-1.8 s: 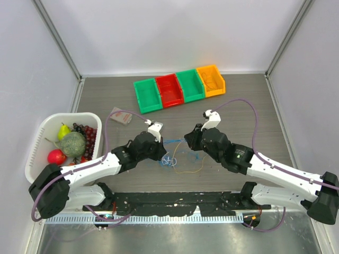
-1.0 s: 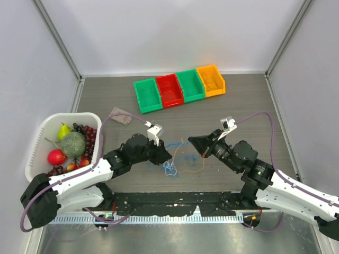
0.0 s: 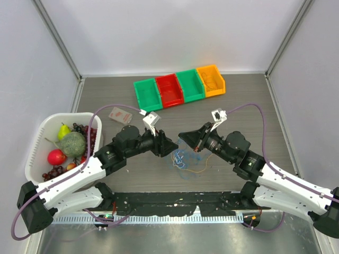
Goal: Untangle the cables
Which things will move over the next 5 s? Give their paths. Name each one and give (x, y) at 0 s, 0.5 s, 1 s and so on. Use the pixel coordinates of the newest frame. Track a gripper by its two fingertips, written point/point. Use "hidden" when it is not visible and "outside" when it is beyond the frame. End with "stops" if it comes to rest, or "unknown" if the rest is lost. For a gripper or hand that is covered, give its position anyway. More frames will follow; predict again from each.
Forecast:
orange cable: (191, 163) (197, 161) (202, 159) (197, 158) stops
white cable: (179, 159) (180, 157) (181, 144) (183, 140) stops
blue cable: (183, 152) (183, 149) (185, 130) (210, 119) (208, 121) (196, 125) (190, 105) (192, 82) (190, 83) (189, 80) (189, 75)
long blue cable: (184, 161) (185, 158) (183, 150) (179, 150) (178, 152) (179, 155) stops
robot's left gripper: (172, 141)/(178, 145) (178, 141)/(180, 143) (167, 146)/(167, 146) (151, 144)/(153, 144) (145, 141)/(159, 144) (154, 131)/(166, 138) (150, 137)/(164, 142) (152, 141)/(165, 146) stops
robot's right gripper: (180, 134)/(180, 134) (180, 131)/(180, 131) (200, 106)/(200, 106) (223, 89)/(223, 89) (217, 88)/(217, 88) (201, 106)/(201, 106) (196, 80)/(196, 80) (199, 56)/(199, 56) (198, 51)/(198, 51) (193, 63)/(193, 63) (193, 43)/(193, 43)

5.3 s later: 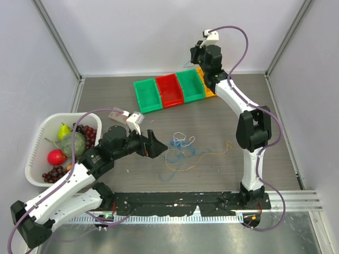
blue cable: (189, 73) (188, 85) stops
robot's left gripper: (154, 142)/(167, 146) (154, 142)/(167, 147) (154, 144)/(168, 147) (156, 154)/(165, 154) (163, 162)/(174, 160) (166, 156)/(168, 156) (159, 154)/(169, 152) (162, 154)/(165, 154) (161, 153)/(167, 152) (164, 155)/(166, 155) (164, 154)/(164, 154)
robot's right gripper: (191, 50)/(191, 50) (188, 75)/(188, 75) (186, 70)/(196, 70) (190, 110)/(201, 110) (190, 145)/(199, 142) (187, 155)/(196, 154) (183, 158)/(191, 157) (182, 159)/(191, 157) (181, 159)/(189, 158) (180, 159)/(188, 158) (178, 158)/(186, 157)

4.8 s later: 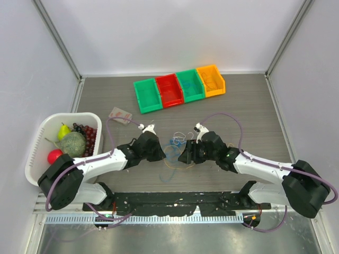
orange cable: (193, 156) (191, 154) (188, 154) (187, 155) (185, 154) (185, 153) (186, 150) (192, 146) (196, 143) (191, 135) (182, 118)
long blue cable: (176, 155) (174, 157) (175, 160) (175, 160) (175, 158) (175, 158) (176, 153) (180, 150) (182, 148) (180, 148) (176, 148)
robot's left gripper: (164, 155)/(165, 155) (163, 153)/(164, 153) (163, 153)/(164, 153) (161, 154)/(162, 154) (160, 154)/(160, 154) (159, 153)/(160, 153) (153, 155)/(162, 155) (149, 140)/(161, 139) (173, 136)/(183, 137) (183, 140)/(183, 140) (172, 147)/(172, 146)
robot's right gripper: (179, 159)/(187, 158) (175, 152)/(185, 149) (167, 149)/(175, 144) (165, 145)/(173, 139) (167, 139)/(177, 140) (157, 139)/(162, 144) (161, 136)/(161, 136) (171, 135)/(171, 135) (172, 137)/(172, 137) (168, 130)/(168, 130) (178, 104)/(178, 104)

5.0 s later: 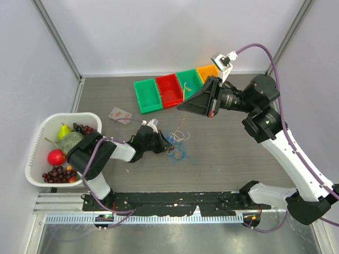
orange cable: (180, 121) (196, 92) (214, 101) (227, 125) (231, 133) (230, 132) (228, 128) (212, 125) (186, 130) (184, 139) (183, 139)
robot's left gripper: (172, 147)/(173, 146) (169, 145)/(169, 145) (166, 146)/(167, 146) (162, 151)/(169, 150) (163, 152)/(170, 150) (168, 149)/(174, 149) (163, 142)/(172, 145) (161, 134)/(172, 140) (174, 101)/(184, 115) (189, 114)/(199, 128) (190, 121)/(198, 127)
robot's right gripper: (178, 105)/(178, 105) (193, 62)/(193, 62) (200, 56)/(200, 56) (217, 135)/(217, 135) (215, 126)/(228, 129) (238, 127)/(249, 133) (242, 132)/(243, 133) (220, 116)/(220, 116) (198, 117)/(198, 117) (194, 117)/(194, 117) (191, 112)/(191, 112)

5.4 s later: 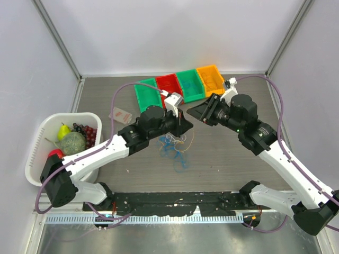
orange cable: (181, 135) (169, 136) (158, 136) (154, 135) (151, 136) (148, 140) (145, 139) (143, 138) (147, 139) (150, 140) (154, 139)
robot's left gripper: (192, 124)/(192, 124) (178, 123)/(178, 123) (173, 122)/(173, 122) (166, 121)/(166, 121) (164, 120)/(164, 120) (153, 122)/(153, 121) (153, 124)/(153, 124) (154, 125)/(155, 125) (152, 125)/(152, 125) (152, 128)/(152, 128) (159, 130)/(159, 130)
robot's right gripper: (188, 111)/(191, 113) (187, 133)/(196, 130) (169, 142)/(170, 142) (161, 142)/(164, 140) (153, 148)/(158, 142) (154, 157)/(159, 146) (147, 163)/(149, 152) (143, 161)/(144, 154) (149, 152)/(149, 152) (164, 139)/(164, 139) (171, 139)/(173, 138)

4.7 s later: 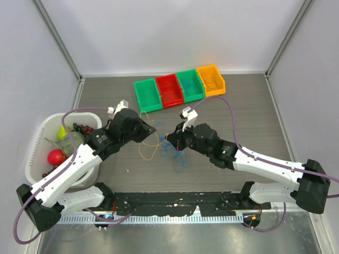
orange cable: (151, 139) (156, 140) (157, 141) (157, 140) (158, 140) (157, 138) (159, 136) (166, 122) (169, 103) (168, 93) (170, 86)
robot's left gripper: (154, 129)/(154, 129) (160, 131)/(160, 131) (161, 130)/(161, 130) (162, 130)/(162, 130) (165, 129)/(165, 129) (161, 129)/(161, 128) (160, 125)/(161, 125) (135, 128)/(151, 120) (125, 132)/(142, 127) (131, 142)/(147, 137) (132, 141)/(149, 137)
robot's right gripper: (167, 136)/(167, 136) (172, 143)/(178, 140) (182, 144)/(193, 138) (176, 143)/(186, 135) (155, 143)/(163, 137) (151, 140)/(159, 135) (153, 132)/(153, 132) (170, 115)/(170, 115) (169, 96)/(169, 96) (168, 77)/(168, 77) (170, 73)/(170, 73)

